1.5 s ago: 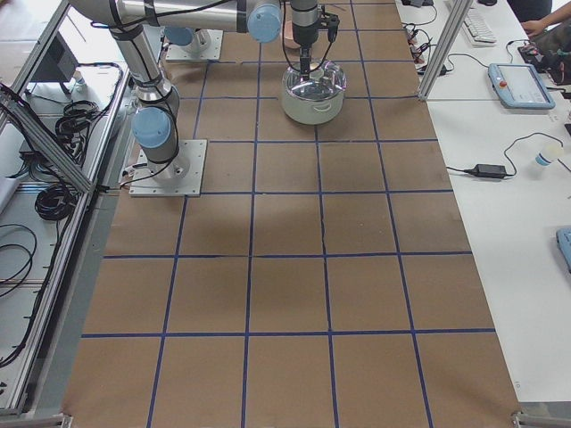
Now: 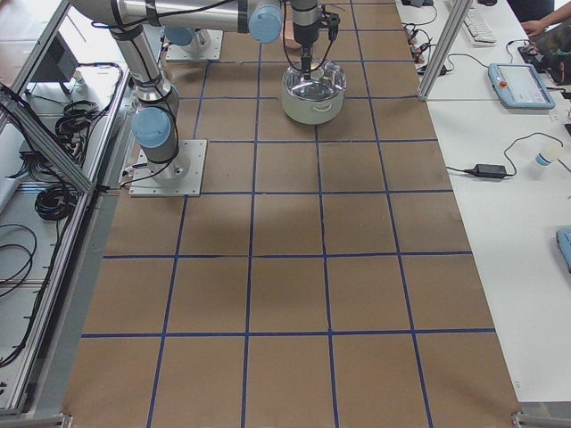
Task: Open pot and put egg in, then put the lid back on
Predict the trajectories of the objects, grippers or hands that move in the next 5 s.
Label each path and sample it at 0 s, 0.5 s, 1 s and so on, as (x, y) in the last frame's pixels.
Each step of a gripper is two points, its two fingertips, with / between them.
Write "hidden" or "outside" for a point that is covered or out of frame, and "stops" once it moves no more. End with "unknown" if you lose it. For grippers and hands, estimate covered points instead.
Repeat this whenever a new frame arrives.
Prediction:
robot's left gripper: outside outside outside outside outside outside outside (300, 0)/(297, 11) (296, 15)/(293, 25) (293, 22)/(289, 32) (292, 27)/(286, 36)
robot's right gripper: (309, 61)/(308, 79) (319, 51)/(319, 69) (323, 51)/(323, 68) (321, 57)/(321, 74) (319, 62)/(319, 77) (318, 66)/(318, 77) (318, 68)/(318, 76) (321, 61)/(321, 69) (325, 61)/(325, 69) stops

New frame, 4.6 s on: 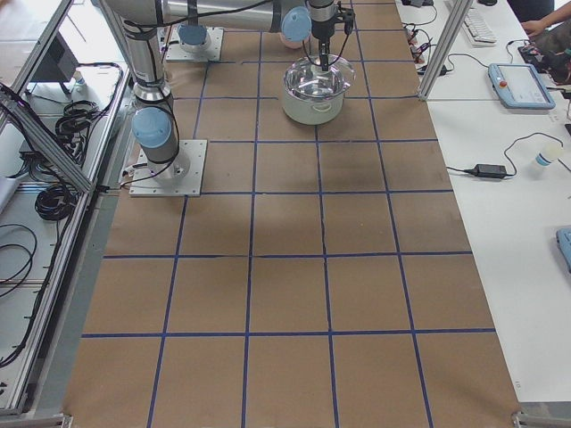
glass pot lid: (319, 76) (321, 77) (322, 82) (323, 88) (320, 94) (318, 97) stops
robot's left gripper: (293, 23)/(288, 33) (292, 27)/(286, 37) (292, 28)/(285, 37) (292, 28)/(284, 37) (293, 29)/(285, 38) (299, 29)/(291, 38) (302, 32)/(292, 40) stops
robot's right gripper: (326, 62)/(325, 71) (326, 62)/(326, 71) (330, 69)/(329, 78) (329, 75)/(328, 85) (326, 81)/(325, 91) stops

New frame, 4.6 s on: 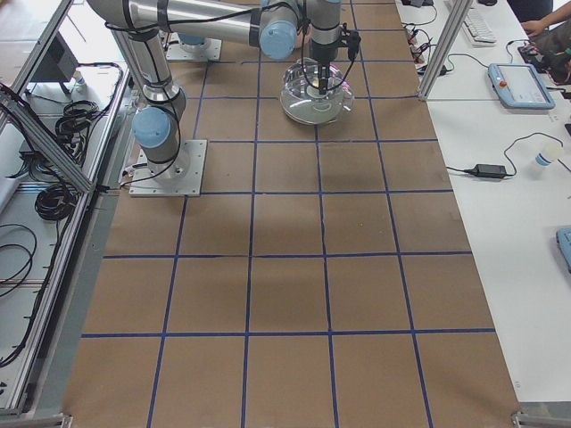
robot's left gripper: (302, 35)/(292, 43) (301, 36)/(291, 43) (299, 39)/(292, 44) (298, 40)/(292, 44) (298, 40)/(291, 45) (298, 41)/(291, 45) (298, 42)/(291, 46) (298, 43)/(292, 46) (299, 42)/(293, 46) (306, 35)/(300, 39) (311, 24)/(306, 28)

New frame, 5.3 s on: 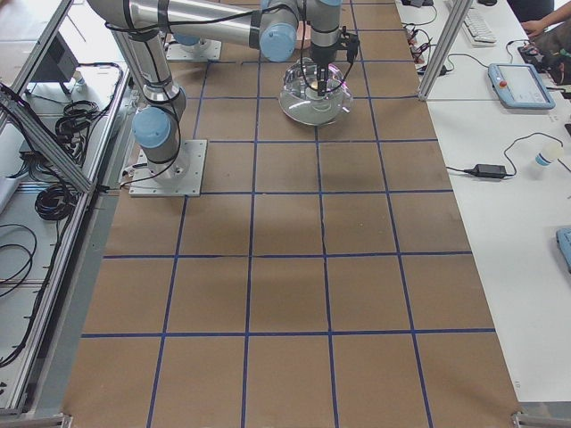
glass pot lid: (316, 99) (317, 103) (318, 107) (318, 110) (318, 114) (316, 107) (314, 100) (312, 85) (311, 73) stops
robot's left gripper: (312, 21)/(307, 26) (321, 31)/(316, 37) (322, 70)/(315, 76) (319, 88)/(311, 93) (321, 85)/(310, 92) (316, 53)/(303, 62) outside/(296, 6) outside outside stops
robot's right gripper: (322, 85)/(321, 95) (323, 87)/(322, 97) (325, 95)/(324, 106) (326, 98)/(325, 109) (325, 99)/(324, 110) (325, 97)/(324, 108) (321, 86)/(320, 97) (317, 67)/(315, 77) stops

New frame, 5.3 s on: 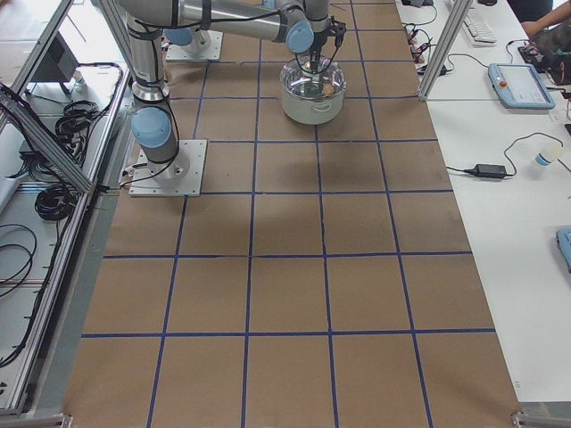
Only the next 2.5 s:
robot's right gripper: (316, 64)/(315, 73) (317, 64)/(315, 73) (317, 65)/(316, 74) (318, 64)/(316, 74) (323, 60)/(321, 74) (333, 58)/(330, 76)

